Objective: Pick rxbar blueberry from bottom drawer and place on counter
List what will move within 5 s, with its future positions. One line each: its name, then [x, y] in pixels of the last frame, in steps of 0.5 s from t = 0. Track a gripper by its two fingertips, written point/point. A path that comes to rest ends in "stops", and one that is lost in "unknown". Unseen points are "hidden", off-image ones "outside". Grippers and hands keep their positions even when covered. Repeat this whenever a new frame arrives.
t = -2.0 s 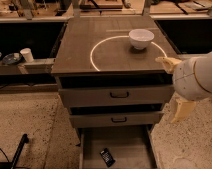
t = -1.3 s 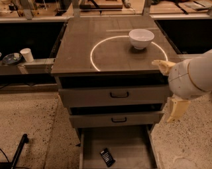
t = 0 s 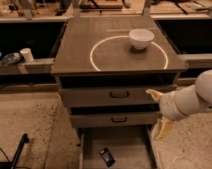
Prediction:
robot gripper: [146, 91]/[155, 139] [137, 100]/[144, 145] [129, 108]/[133, 150] [120, 111]/[123, 151] [111, 117]/[113, 154] [105, 127]/[108, 162] [108, 132]/[111, 166] [105, 132]/[107, 165] [104, 134]/[105, 165] [103, 136]/[104, 166] [104, 138]/[106, 167]

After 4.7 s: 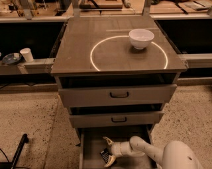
dark blue rxbar blueberry: [108, 157] [108, 157] [108, 157] [108, 157] [108, 157] [107, 152] [106, 147] stops
robot gripper: [103, 137]/[105, 166] [105, 139]/[107, 167] [104, 142]/[108, 168] [102, 148]/[104, 165] [101, 151]/[103, 165] [102, 153]/[103, 161] [104, 152]/[104, 155] [104, 150]/[105, 153] [103, 145]/[103, 157] [101, 138]/[101, 163] [101, 136]/[101, 163]

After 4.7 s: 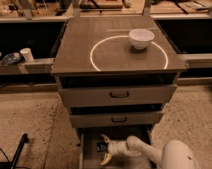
dark blue rxbar blueberry: [106, 147] [106, 147] [106, 147] [106, 147] [105, 150] [106, 150] [108, 150] [115, 152] [119, 153] [126, 150] [130, 149]
robot gripper: [101, 135]/[101, 164] [101, 136]/[101, 163] [101, 137]/[100, 161] [100, 140]/[100, 160] [99, 145]/[99, 158] [98, 147]/[100, 157] [101, 147]/[102, 157] [108, 148]/[109, 159] [111, 149]/[113, 160] [117, 146]/[119, 158] [121, 145]/[123, 157]

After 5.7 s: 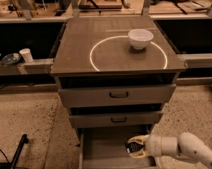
dark blue rxbar blueberry: [137, 146] [145, 141] [150, 137] [149, 131] [148, 111] [147, 83] [145, 56] [141, 52] [137, 48] [136, 49] [130, 55]
robot gripper: [128, 142]/[130, 155] [135, 137]/[137, 151] [139, 132]/[141, 147] [137, 126]/[140, 141] [135, 106]/[140, 121] [134, 79]/[139, 95] [132, 51]/[139, 69] [130, 47]/[133, 62] [127, 42]/[128, 55] [129, 36]/[129, 57] [132, 20]/[133, 64]

